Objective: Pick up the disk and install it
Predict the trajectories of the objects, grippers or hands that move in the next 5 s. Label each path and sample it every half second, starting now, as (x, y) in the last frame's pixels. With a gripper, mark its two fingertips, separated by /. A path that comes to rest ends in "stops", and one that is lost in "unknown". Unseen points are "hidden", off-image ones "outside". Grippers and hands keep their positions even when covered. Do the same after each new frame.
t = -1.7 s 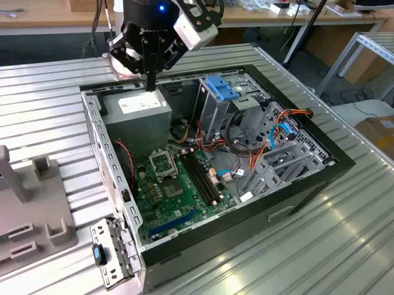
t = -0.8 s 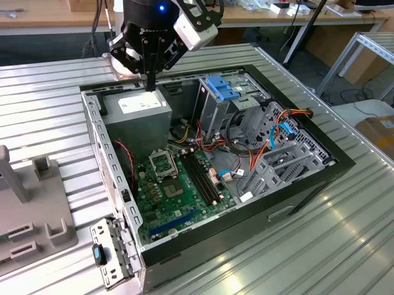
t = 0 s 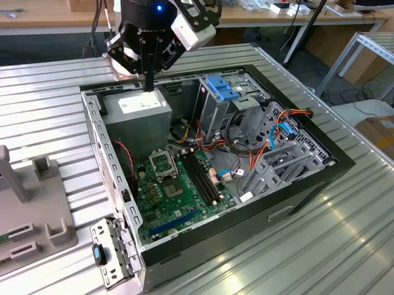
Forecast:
gripper: (147, 89)/(147, 90) (143, 90)/(143, 90) (140, 91)/(140, 91) (139, 91)/(138, 91) (137, 91)/(136, 91) (135, 92)/(134, 92) (131, 92)/(131, 92) (129, 93)/(129, 93) stops

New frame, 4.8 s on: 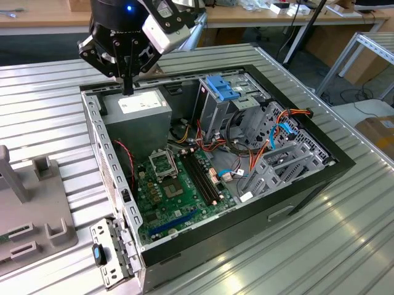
gripper: (127, 93)/(127, 93) (125, 93)/(125, 93) (120, 94)/(120, 94) (118, 94)/(118, 95) (118, 94)/(118, 95) (118, 94)/(118, 95) (114, 95)/(114, 95) (111, 96)/(111, 96) (107, 96)/(107, 96) (104, 97)/(104, 97) (101, 97)/(101, 98)

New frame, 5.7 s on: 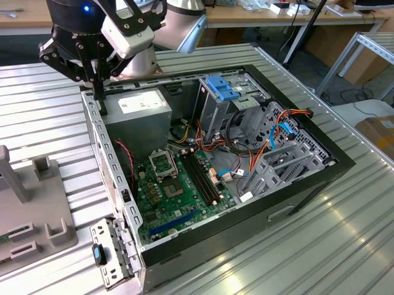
gripper: (99, 98)/(99, 98) (96, 98)/(96, 98) (94, 99)/(93, 99) (89, 100)/(88, 100) (84, 101)/(83, 101) (79, 102)/(78, 102) (72, 103)/(72, 103) (67, 105)/(66, 105) (66, 105)/(65, 105) stops

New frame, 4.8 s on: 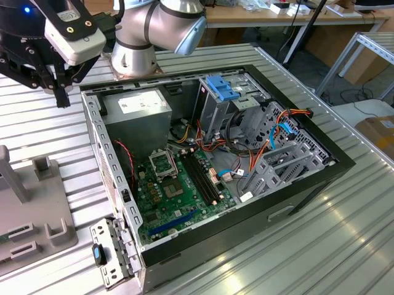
gripper: (64, 105)/(63, 105) (61, 105)/(61, 106) (59, 106)/(58, 106) (55, 107)/(55, 107) (54, 107)/(53, 107) (45, 109)/(44, 109) (40, 109)/(40, 109) (40, 109)/(39, 110) (40, 110)/(39, 110) (37, 110)/(37, 110) (25, 112)/(24, 112)

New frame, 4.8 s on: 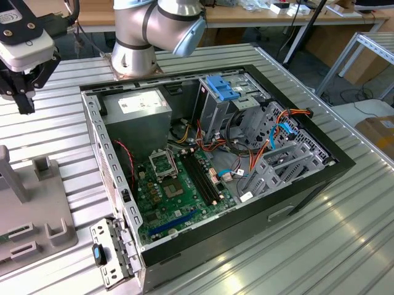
gripper: (31, 111)/(30, 111) (22, 113)/(22, 113) (20, 113)/(20, 113) (20, 113)/(20, 113) (16, 114)/(16, 114) (12, 114)/(12, 114) (11, 114)/(11, 114) (11, 114)/(11, 114) (6, 115)/(5, 116) outside outside

